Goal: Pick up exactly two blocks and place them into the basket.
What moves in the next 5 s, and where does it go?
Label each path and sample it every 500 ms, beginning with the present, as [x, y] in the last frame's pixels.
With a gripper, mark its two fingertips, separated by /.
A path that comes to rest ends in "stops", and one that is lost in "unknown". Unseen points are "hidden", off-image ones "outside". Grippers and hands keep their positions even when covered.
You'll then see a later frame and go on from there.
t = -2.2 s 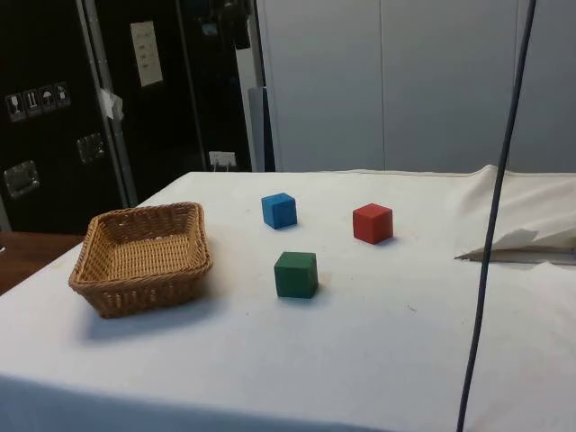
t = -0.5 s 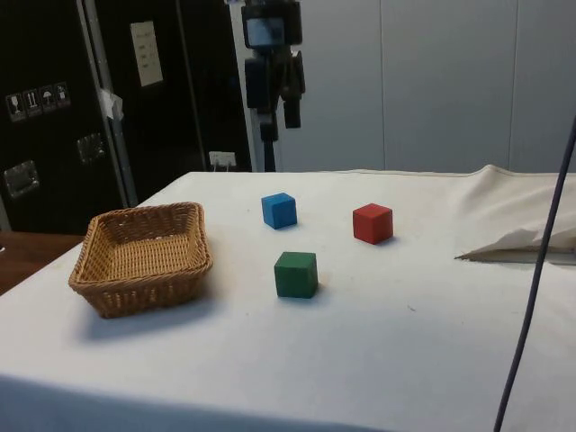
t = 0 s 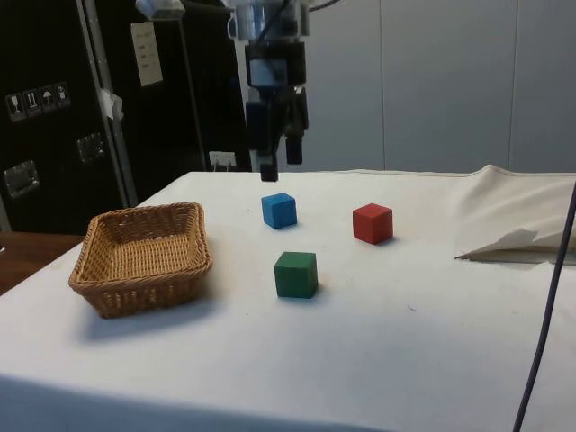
green cube: [296, 274] [296, 274] [296, 274] [296, 274] [296, 274] [298, 272] [288, 259] [265, 228] [234, 192] [210, 176] [188, 166]
black robot gripper: [269, 180]/[294, 163] [274, 218]/[297, 195] [291, 244]/[305, 219] [288, 262]/[306, 235] [286, 279]/[307, 251] [286, 285]/[303, 261] [275, 275]/[292, 251] [250, 245]/[269, 222] [219, 209]/[238, 187] [194, 193]/[215, 172] [172, 183]/[193, 162]

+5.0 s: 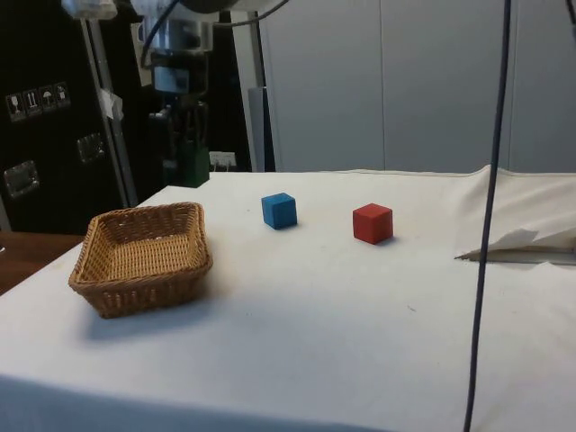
green cube: [188, 166] [170, 196] [152, 227] [141, 248] [140, 252] [140, 257] stops
black robot gripper: [172, 183]/[193, 162] [155, 214]/[176, 191] [138, 245]/[159, 221] [127, 258]/[149, 233] [125, 243]/[151, 218] [123, 227]/[152, 204] [126, 211]/[157, 188] [133, 193]/[165, 172] [146, 180]/[178, 161] [169, 178]/[197, 160] [193, 176]/[214, 158]

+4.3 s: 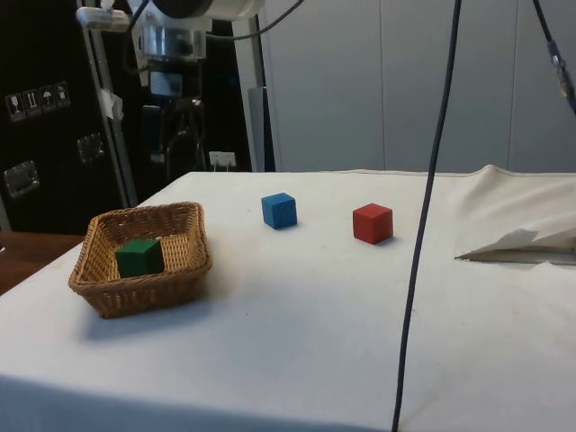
black robot gripper: [159, 178]/[190, 160] [183, 177]/[207, 159] [207, 175]/[224, 157] [234, 179]/[247, 160] [255, 184]/[267, 164] [266, 187]/[278, 167] [267, 189]/[281, 169] [264, 191]/[281, 172] [263, 193]/[284, 174] [263, 197]/[289, 177] [262, 201]/[292, 182]

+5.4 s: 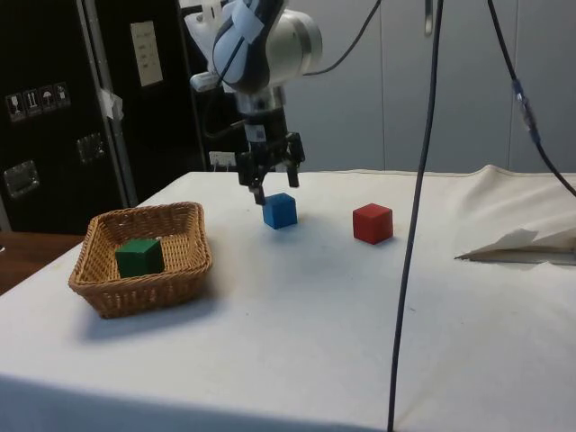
blue cube: [279, 211] [279, 211] [276, 211] [263, 189] [247, 172] [234, 164] [211, 162] [183, 175] [167, 203] [160, 224] [161, 232]
black robot gripper: [260, 203]/[294, 186] [263, 215]/[292, 201] [265, 216]/[288, 200] [251, 193]/[275, 178] [234, 175]/[259, 160] [220, 169]/[246, 151] [197, 169]/[222, 149] [168, 183]/[194, 162] [151, 211]/[180, 190] [138, 228]/[173, 207] [126, 224]/[172, 204]

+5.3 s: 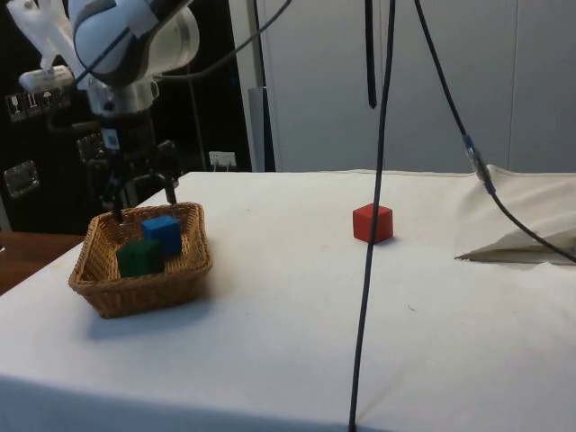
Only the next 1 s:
black robot gripper: [119, 222]/[172, 203] [102, 204]/[165, 185] [96, 199]/[160, 179]

